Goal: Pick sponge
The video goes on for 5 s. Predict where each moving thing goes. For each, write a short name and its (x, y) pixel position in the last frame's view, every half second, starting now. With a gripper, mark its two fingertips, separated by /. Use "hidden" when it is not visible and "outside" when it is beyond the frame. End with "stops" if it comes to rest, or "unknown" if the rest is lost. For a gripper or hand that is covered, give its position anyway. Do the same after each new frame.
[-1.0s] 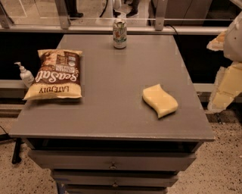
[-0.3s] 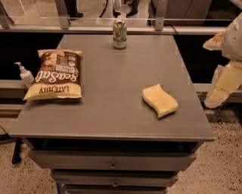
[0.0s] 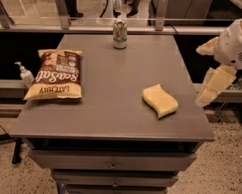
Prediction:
yellow sponge: (160, 101) (160, 101) (160, 101) (160, 101) (160, 101) (158, 102) (157, 103) (156, 102) (154, 99) (154, 87) (154, 74)
robot gripper: (199, 103)/(197, 50) (188, 108)/(189, 62) (178, 118)/(181, 74) (170, 122)/(173, 81) (162, 121)/(166, 86) (159, 117)/(162, 91) (159, 113)/(159, 95) (158, 112)/(158, 94) (155, 108)/(156, 92) (156, 95)/(157, 79) (157, 83)/(158, 67)

